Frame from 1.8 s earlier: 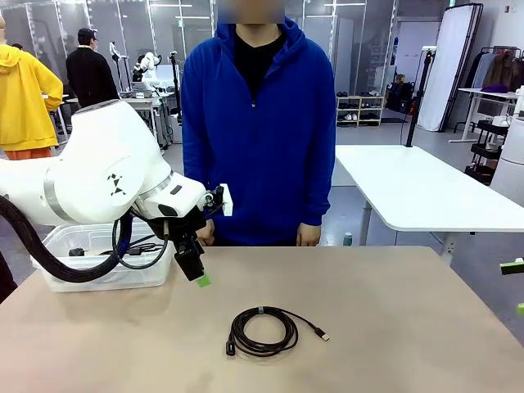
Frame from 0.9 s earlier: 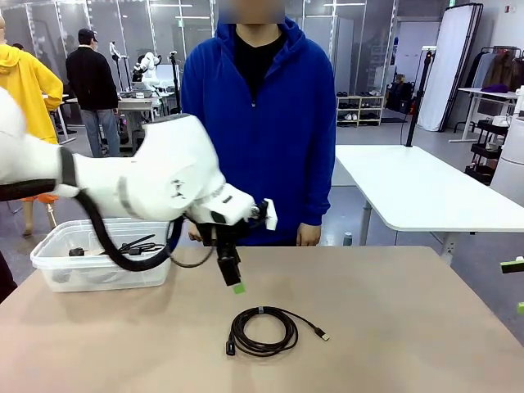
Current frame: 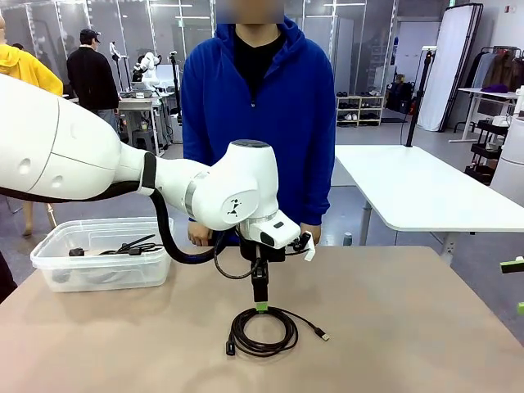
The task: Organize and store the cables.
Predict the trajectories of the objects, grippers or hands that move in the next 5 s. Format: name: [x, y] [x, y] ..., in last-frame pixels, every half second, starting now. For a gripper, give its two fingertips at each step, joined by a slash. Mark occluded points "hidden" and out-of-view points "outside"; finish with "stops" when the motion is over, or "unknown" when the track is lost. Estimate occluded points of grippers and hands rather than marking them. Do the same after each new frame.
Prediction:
coiled black USB cable: [266, 332] [266, 332] [266, 332] [266, 332] [266, 332] [266, 332] [265, 332] [257, 319] [247, 299] [246, 294] [220, 274]
robot's left gripper: [262, 308]/[262, 282] [259, 318]/[259, 291] [261, 318]/[260, 291] [260, 320]/[259, 293] [260, 323]/[259, 299] [260, 321]/[260, 304] [261, 315]/[261, 311] [257, 303]/[257, 299] [247, 276]/[247, 273] [248, 277]/[248, 274] [232, 252]/[233, 250]

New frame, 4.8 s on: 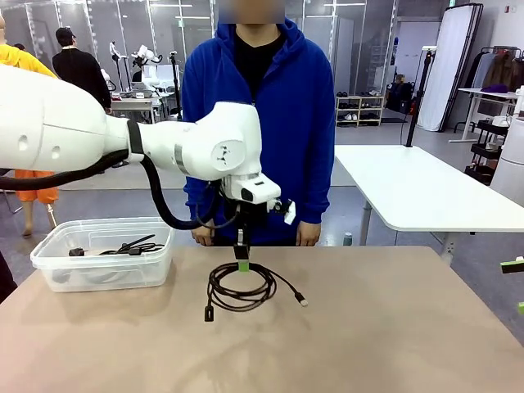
coiled black USB cable: [244, 288] [184, 254] [130, 234] [102, 235] [102, 233] [100, 225] [99, 222] [100, 237] [101, 244] [102, 248] [103, 251]
robot's left gripper: [245, 270]/[245, 267] [200, 228]/[202, 226] [135, 215]/[137, 212] [111, 218]/[113, 215] [111, 217]/[113, 214] [106, 201]/[107, 198] [103, 206]/[104, 203] [103, 225]/[104, 222] [102, 230]/[106, 224] [99, 227]/[107, 213] [99, 226]/[106, 212]

